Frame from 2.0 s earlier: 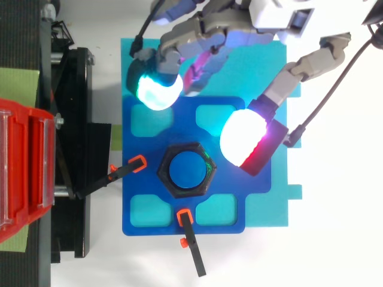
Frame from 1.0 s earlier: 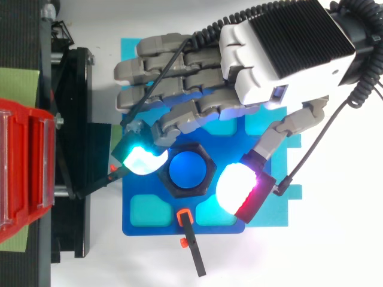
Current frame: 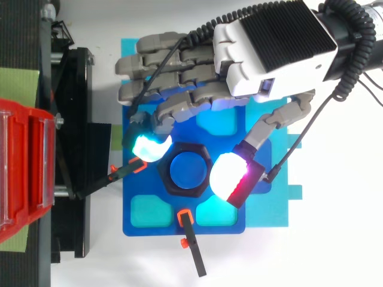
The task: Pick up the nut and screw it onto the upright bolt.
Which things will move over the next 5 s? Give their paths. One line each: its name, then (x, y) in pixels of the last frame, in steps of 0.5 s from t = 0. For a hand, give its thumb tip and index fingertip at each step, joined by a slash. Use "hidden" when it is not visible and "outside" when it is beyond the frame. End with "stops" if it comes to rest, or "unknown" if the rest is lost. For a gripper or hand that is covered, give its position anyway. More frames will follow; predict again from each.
five-fingered robot hand: (223, 188)/(152, 152) (223, 180)/(164, 142) (227, 169)/(178, 129) (237, 149)/(185, 109) (227, 171)/(132, 132) (223, 183)/(136, 151) (225, 184)/(143, 153) (227, 185)/(150, 155) (227, 178)/(147, 147) (226, 171)/(143, 140) (226, 164)/(140, 132)

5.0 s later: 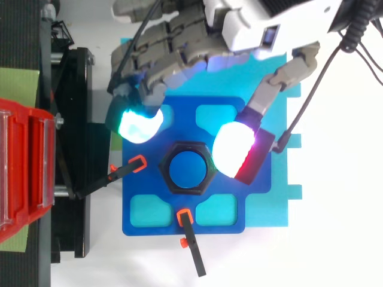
five-fingered robot hand: (226, 164)/(140, 132) (223, 188)/(141, 157) (224, 182)/(150, 151) (224, 179)/(170, 141) (226, 166)/(183, 132) (227, 157)/(187, 124) (233, 145)/(166, 97) (226, 190)/(131, 163) (223, 217)/(130, 191) (218, 206)/(130, 180) (214, 200)/(129, 173)

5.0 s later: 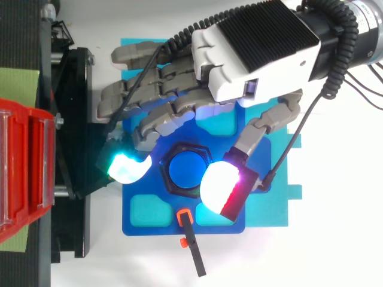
five-fingered robot hand: (214, 200)/(129, 173) (214, 201)/(138, 172) (214, 202)/(147, 171) (215, 198)/(153, 165) (218, 175)/(167, 141) (228, 142)/(186, 108) (226, 175)/(117, 146) (222, 198)/(122, 172) (218, 207)/(124, 181) (215, 197)/(129, 169) (217, 195)/(142, 165)

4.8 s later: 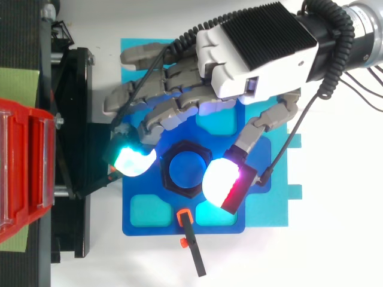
five-fingered robot hand: (216, 195)/(135, 166) (217, 196)/(153, 163) (218, 185)/(160, 153) (221, 173)/(172, 139) (219, 177)/(160, 144) (213, 193)/(134, 161) (206, 208)/(108, 179) (206, 206)/(117, 179) (207, 196)/(124, 171) (208, 195)/(139, 168) (209, 191)/(149, 163)

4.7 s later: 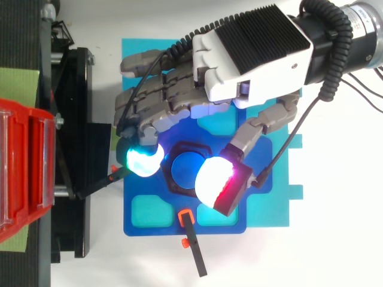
five-fingered robot hand: (208, 195)/(145, 166) (209, 189)/(151, 161) (209, 183)/(156, 156) (210, 178)/(160, 150) (210, 174)/(162, 143) (212, 165)/(171, 132) (211, 173)/(146, 141) (207, 193)/(123, 164) (206, 200)/(127, 172) (207, 196)/(136, 167) (208, 190)/(146, 159)

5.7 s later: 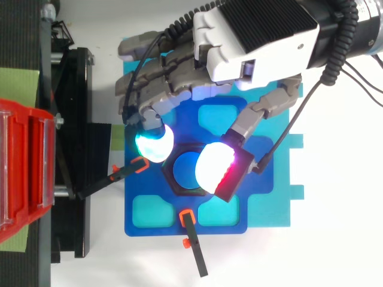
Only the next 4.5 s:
five-fingered robot hand: (208, 181)/(156, 152) (209, 178)/(156, 146) (210, 177)/(157, 144) (210, 181)/(138, 143) (209, 195)/(124, 166) (210, 198)/(129, 169) (211, 194)/(138, 165) (213, 190)/(147, 160) (214, 185)/(151, 156) (214, 179)/(156, 149)

